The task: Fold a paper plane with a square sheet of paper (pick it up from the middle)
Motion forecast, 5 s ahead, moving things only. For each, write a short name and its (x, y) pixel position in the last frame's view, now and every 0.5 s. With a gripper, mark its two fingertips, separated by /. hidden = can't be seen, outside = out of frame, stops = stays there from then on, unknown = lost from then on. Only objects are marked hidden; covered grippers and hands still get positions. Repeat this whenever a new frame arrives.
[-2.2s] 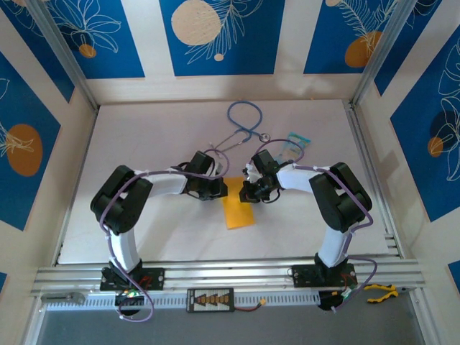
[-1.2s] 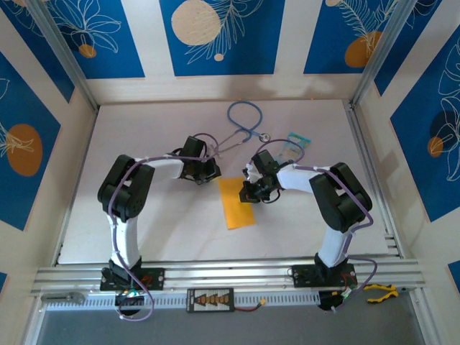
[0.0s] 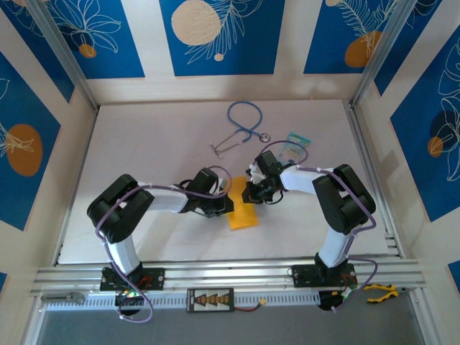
robot's left gripper: (233, 211)/(234, 211) (235, 212)/(238, 212) (235, 222)/(237, 222) (228, 201)/(228, 201) (227, 184)/(228, 184) (227, 178)/(230, 177) (225, 181)/(228, 181) stops
robot's right gripper: (245, 202)/(246, 202) (245, 202)/(246, 202) (246, 202)/(246, 202) (243, 201)/(244, 202) (251, 192)/(256, 193) (261, 201)/(267, 203) (259, 207)/(264, 210) (255, 209)/(260, 212) (253, 214)/(259, 217) (255, 216)/(262, 220) (256, 217)/(262, 220)

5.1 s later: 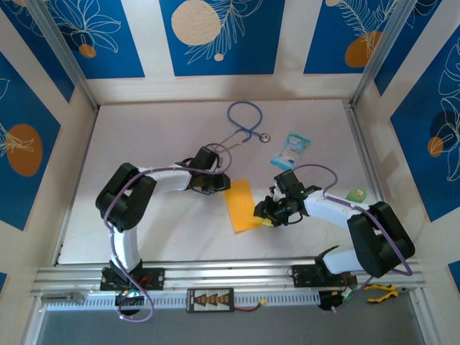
robot's right gripper: (255, 217)/(262, 221) (257, 217)/(264, 222) (257, 219)/(265, 224) (254, 220)/(260, 223) (256, 217)/(263, 221) (258, 222)/(265, 226) (258, 222)/(265, 225) (257, 221)/(265, 225) (258, 220)/(265, 224) (253, 218)/(260, 222) (254, 205)/(260, 209)

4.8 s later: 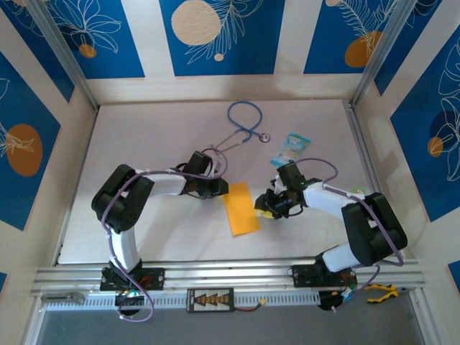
robot's right gripper: (256, 210)/(263, 213) (251, 208)/(257, 211) (247, 210)/(252, 212) (245, 211)/(251, 214) (245, 235)/(252, 240) (244, 230)/(249, 236) (243, 225)/(248, 230) (245, 221)/(251, 227) (251, 216)/(256, 222) (252, 210)/(258, 217) (249, 211)/(253, 215)

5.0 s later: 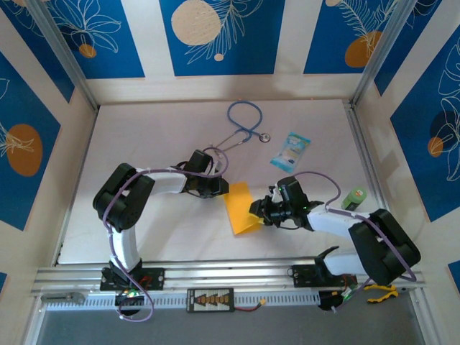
orange folded paper: (241, 207) (242, 203) stops
robot's left gripper: (226, 193)/(229, 192) (224, 187)/(231, 185) (227, 186)/(231, 184) (230, 195)/(233, 194) (230, 195)/(233, 194) (230, 195)/(233, 194) (226, 191)/(233, 190) (236, 207)/(245, 217) (244, 205)/(251, 216) (246, 210)/(246, 211) (244, 207)/(244, 207)
robot's right gripper: (249, 211)/(253, 215) (251, 214)/(252, 214) (247, 207)/(247, 208) (242, 203)/(246, 207) (243, 197)/(248, 202) (245, 197)/(248, 200) (247, 197)/(248, 197) (247, 196)/(247, 196) (247, 196)/(247, 197) (248, 197)/(248, 197) (259, 186)/(264, 192)

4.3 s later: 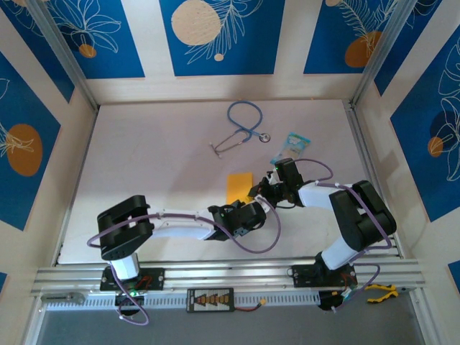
robot's left gripper: (245, 208)/(248, 212) (245, 210)/(245, 210) (246, 208)/(246, 208) (247, 209)/(247, 209) (245, 209)/(245, 209) (239, 208)/(240, 208) (236, 207)/(236, 207) stops
robot's right gripper: (248, 197)/(248, 197) (250, 192)/(254, 197) (264, 194)/(267, 197) (256, 213)/(256, 213) (255, 217)/(255, 217) (255, 216)/(256, 217) (255, 216)/(256, 217) (255, 216)/(256, 217) (253, 214)/(254, 215) (251, 219)/(252, 219) (252, 218)/(252, 219)

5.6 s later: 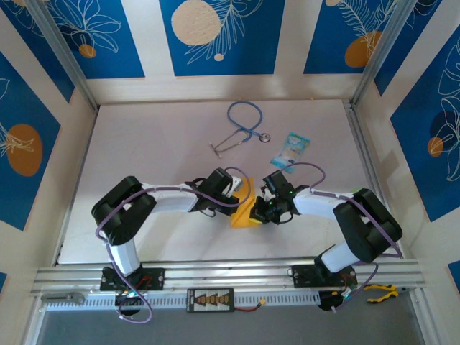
robot's right gripper: (252, 218)/(252, 218) (246, 204)/(246, 204) (242, 204)/(242, 205) (244, 209)/(244, 209) (248, 200)/(248, 201) (252, 201)/(252, 201) (256, 199)/(256, 199) (260, 190)/(260, 191) (248, 201)/(248, 201) stops

